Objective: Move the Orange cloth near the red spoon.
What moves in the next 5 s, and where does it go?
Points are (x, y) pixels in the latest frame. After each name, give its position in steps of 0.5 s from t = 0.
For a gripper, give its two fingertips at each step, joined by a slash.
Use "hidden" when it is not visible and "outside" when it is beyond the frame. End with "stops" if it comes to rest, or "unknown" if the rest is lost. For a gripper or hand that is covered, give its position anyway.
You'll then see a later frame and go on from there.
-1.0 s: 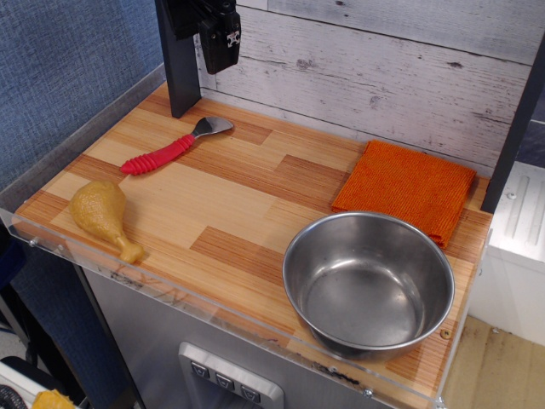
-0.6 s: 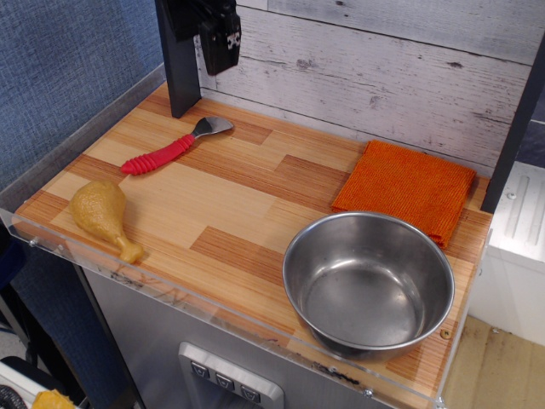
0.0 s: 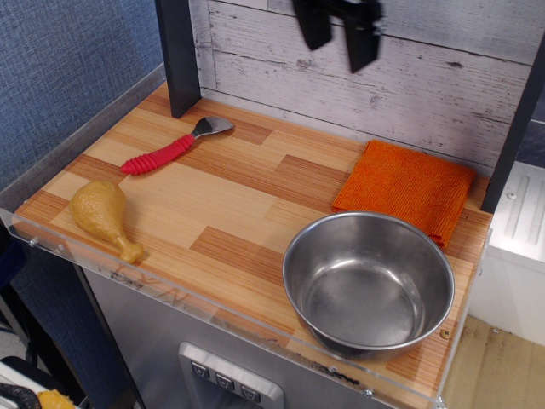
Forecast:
orange cloth: (405, 191) (405, 191) (405, 191) (405, 191) (411, 191) (396, 192) (343, 195) (286, 193) (228, 192) (218, 192) (225, 189)
black robot gripper: (320, 46)/(361, 67) (372, 89)/(408, 118) (388, 126)/(418, 159) (387, 157)/(412, 191) (393, 170)/(416, 205) (376, 171)/(399, 208) (324, 176)/(346, 211) (266, 175)/(290, 208) (207, 174)/(233, 205) (198, 172)/(226, 203) (215, 108)/(245, 137)

